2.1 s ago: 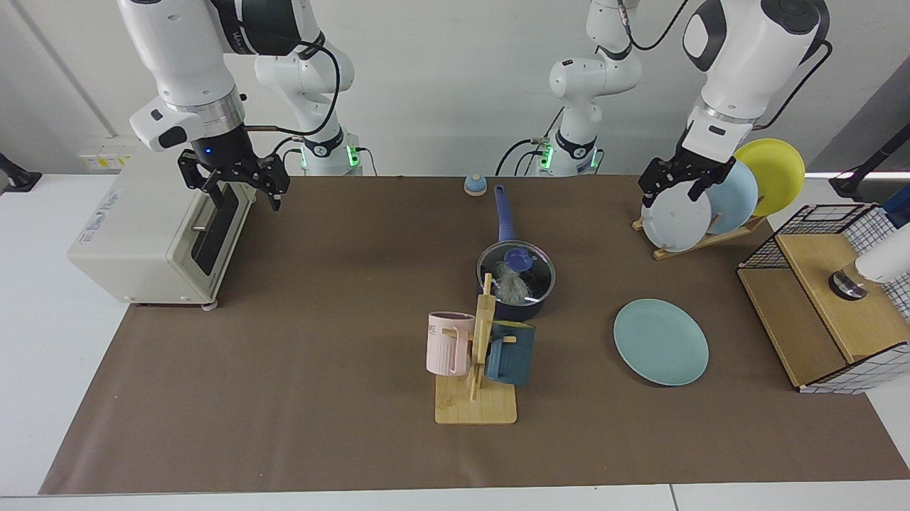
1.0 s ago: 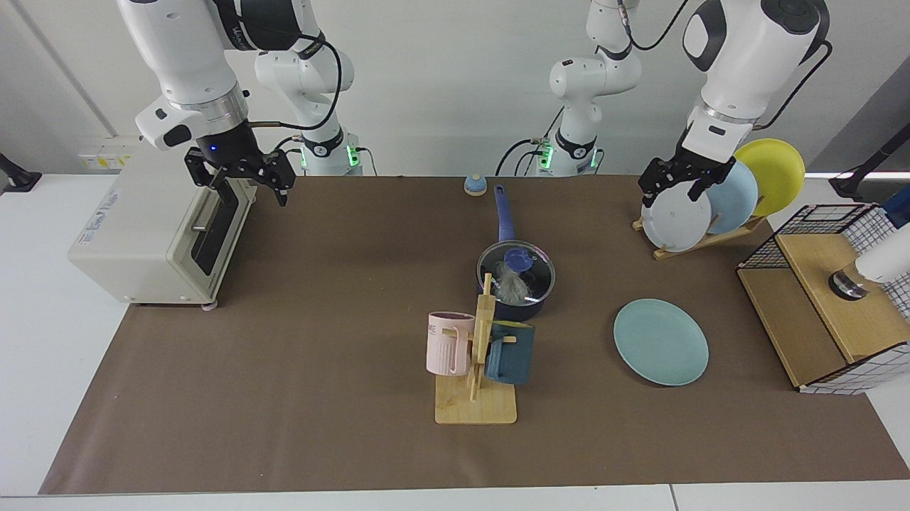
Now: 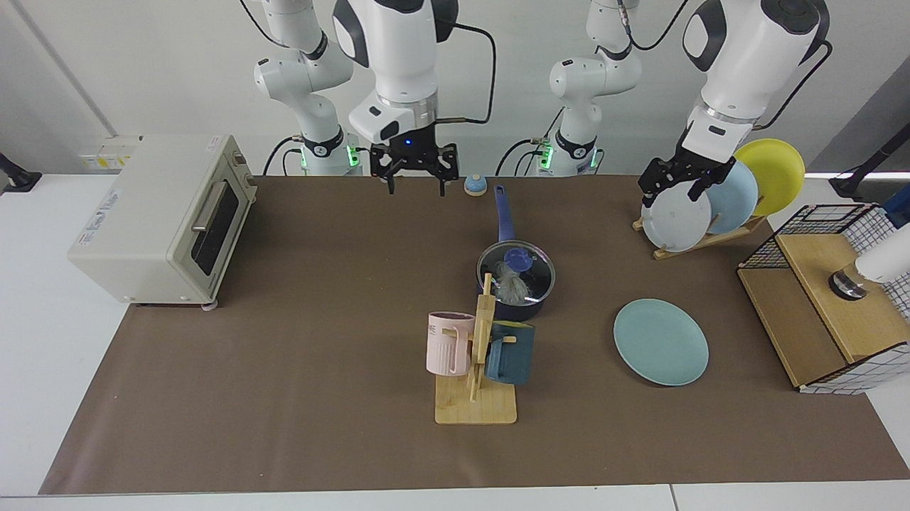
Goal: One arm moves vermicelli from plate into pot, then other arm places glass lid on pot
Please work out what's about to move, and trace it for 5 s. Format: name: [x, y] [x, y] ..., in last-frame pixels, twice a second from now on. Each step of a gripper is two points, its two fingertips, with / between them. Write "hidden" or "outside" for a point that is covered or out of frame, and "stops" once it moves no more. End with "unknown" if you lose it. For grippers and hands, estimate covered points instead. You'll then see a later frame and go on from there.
glass lid with blue knob: [515, 273] [515, 273] [515, 273] [515, 273] [515, 273] [515, 273] [514, 273] [508, 264] [482, 250] [391, 281] [346, 327]
robot's left gripper: [647, 205]/[690, 199] [647, 205]/[690, 199] [647, 205]/[690, 199] [647, 205]/[690, 199] [647, 205]/[690, 199] [647, 205]/[690, 199] [647, 205]/[690, 199] [647, 205]/[690, 199] [647, 205]/[690, 199] [637, 206]/[683, 206] [560, 244]/[603, 251]
robot's right gripper: [395, 193]/[442, 195] [460, 218]/[505, 220] [495, 245]/[536, 246] [502, 260]/[542, 259] [499, 267]/[538, 267] [499, 267]/[535, 267] [506, 269]/[524, 269] [502, 260]/[520, 260] [480, 243]/[499, 244] [382, 268]/[402, 270] [337, 320]/[357, 322]

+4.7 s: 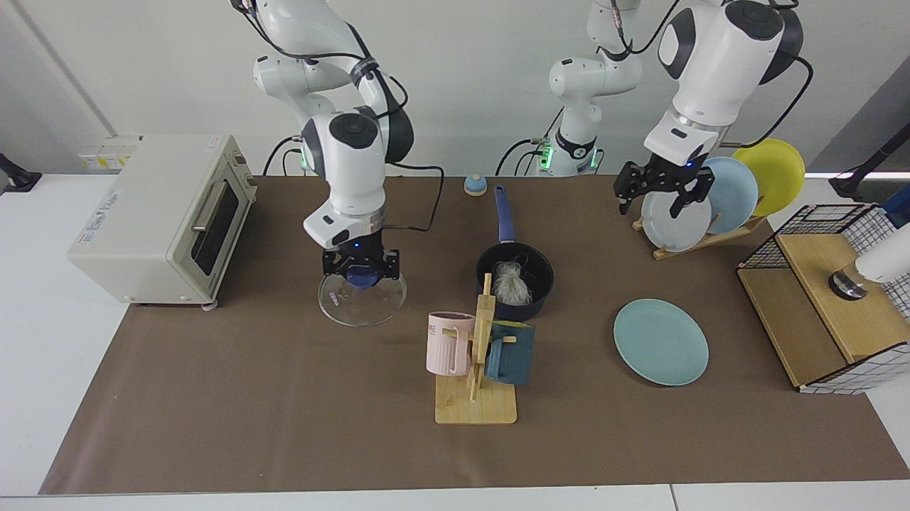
glass lid with blue knob: [361, 294] [337, 346] [337, 357] [335, 366] [334, 366] [333, 366] [332, 367] [326, 372] [319, 375] stops
white vermicelli bundle: [512, 285] [512, 285] [512, 285] [512, 285] [512, 285] [512, 285] [512, 287] [539, 271] [594, 265] [617, 264] [615, 264]
robot's left gripper: [622, 213]/[669, 216] [543, 260]/[584, 266] [510, 273]/[549, 278] [495, 277]/[531, 282] [498, 280]/[521, 284] [501, 280]/[516, 283] [502, 280]/[517, 282] [520, 261]/[536, 263] [584, 246]/[602, 246] [600, 247]/[618, 247] [600, 247]/[618, 247]
robot's right gripper: [354, 289]/[374, 290] [330, 337]/[350, 339] [329, 357]/[349, 360] [328, 358]/[348, 360] [327, 358]/[347, 361] [327, 359]/[346, 361] [326, 359]/[346, 361] [321, 364]/[341, 366] [310, 368]/[329, 370] [309, 369]/[329, 371] [299, 367]/[341, 371]

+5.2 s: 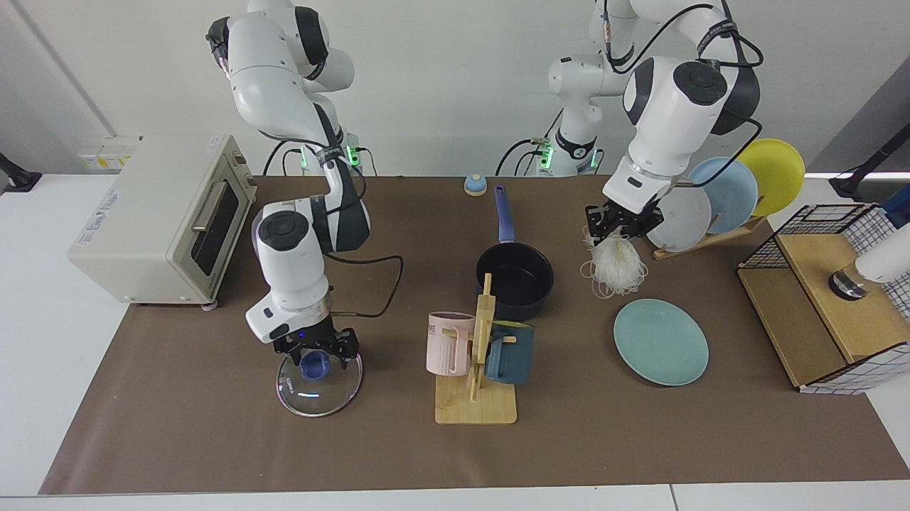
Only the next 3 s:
white vermicelli bundle: [614, 264] [560, 268] [534, 270] [616, 301] [691, 352] [670, 349] [665, 348]
robot's left gripper: [597, 247]/[615, 247] [545, 252]/[561, 253] [521, 254]/[538, 255] [592, 284]/[608, 283] [668, 336]/[684, 335] [653, 324]/[690, 322] [677, 232]/[720, 228]
robot's right gripper: [301, 364]/[344, 367] [273, 281]/[323, 286] [247, 223]/[298, 227] [229, 208]/[280, 213] [236, 218]/[286, 222] stops

